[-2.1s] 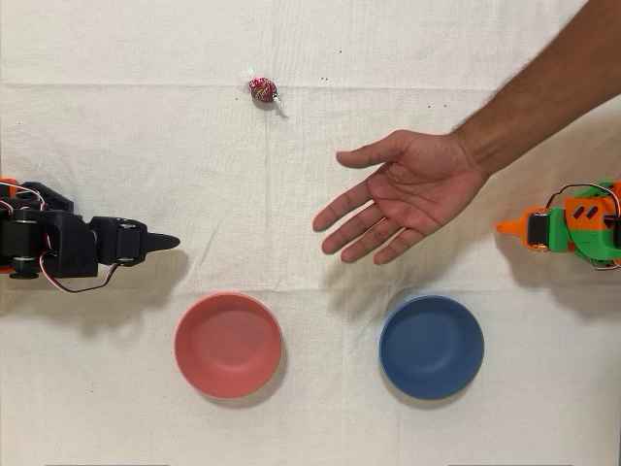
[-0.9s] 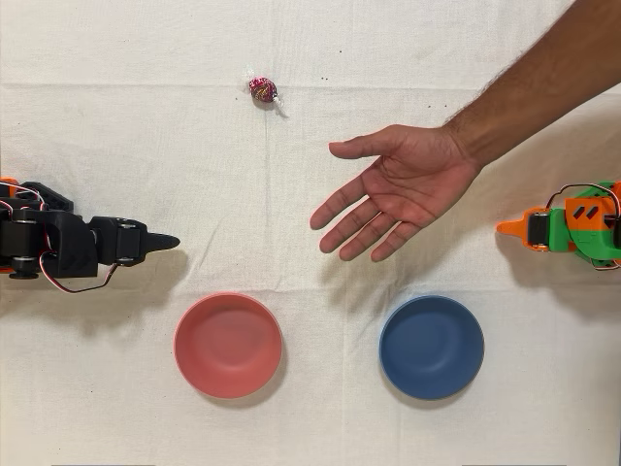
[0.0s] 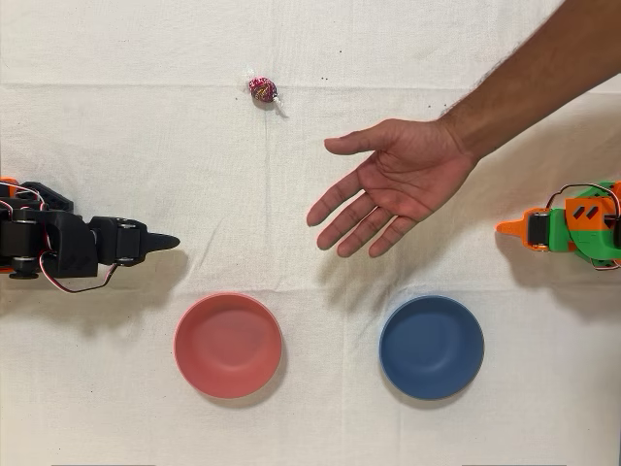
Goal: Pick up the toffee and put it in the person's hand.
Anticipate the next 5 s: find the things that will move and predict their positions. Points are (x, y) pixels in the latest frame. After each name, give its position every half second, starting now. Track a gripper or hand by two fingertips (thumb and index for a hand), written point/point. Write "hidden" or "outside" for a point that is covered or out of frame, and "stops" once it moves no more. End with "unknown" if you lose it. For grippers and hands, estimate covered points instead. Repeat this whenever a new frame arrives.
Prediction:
gripper: (172, 239)/(172, 239) (173, 239)/(173, 239) (177, 238)/(177, 238) (192, 229)/(192, 229) (231, 199)/(231, 199) (254, 154)/(260, 151) (263, 124)/(279, 114) (263, 99)/(280, 84) (266, 95)/(283, 79) (262, 85)/(278, 68) (260, 82)/(276, 66)

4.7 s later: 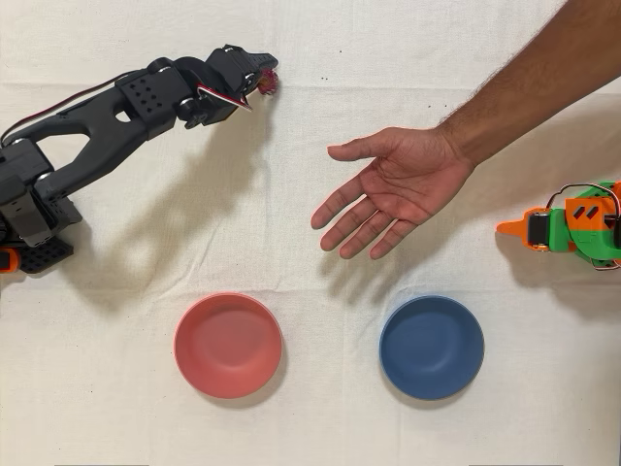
red wrapped toffee: (266, 82) (266, 80) (267, 79) (268, 79) (275, 82) (288, 100) (311, 134) (346, 158) (371, 169) (392, 190) (396, 197)
person's hand: (328, 150)/(312, 226) (330, 154)/(314, 229) (330, 157)/(315, 231) (329, 158)/(314, 232) (328, 160)/(314, 233) (326, 156)/(311, 234) (323, 150)/(307, 236) (319, 143)/(300, 231) (311, 127)/(290, 219) (312, 123)/(292, 218) (321, 132)/(302, 229)
gripper: (260, 80)/(276, 64) (261, 83)/(275, 68) (262, 83)/(267, 77) (262, 83)/(264, 80) (273, 81)/(275, 79) (283, 96)/(284, 94) (303, 136)/(305, 135) (342, 164)/(344, 162) (365, 169)/(367, 168) (370, 184)/(376, 180) (367, 191)/(379, 186)

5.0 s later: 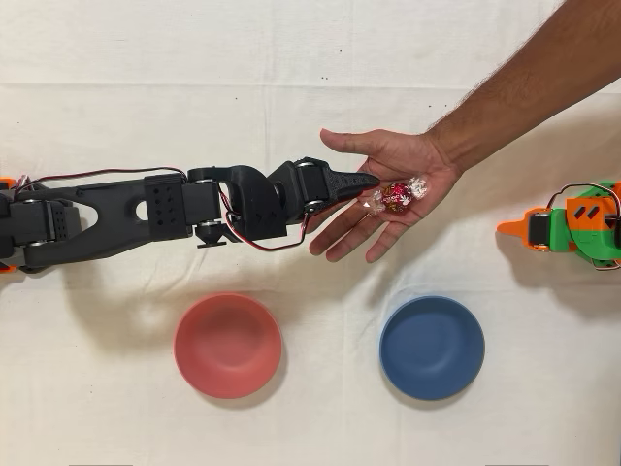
gripper: (367, 191)/(379, 186) (338, 230)/(346, 230) (263, 264)/(263, 264) (208, 276)/(208, 276) (195, 267)/(195, 267) (185, 250)/(185, 250) (181, 246)/(181, 246) (178, 240)/(178, 240) (172, 237)/(172, 237) stops

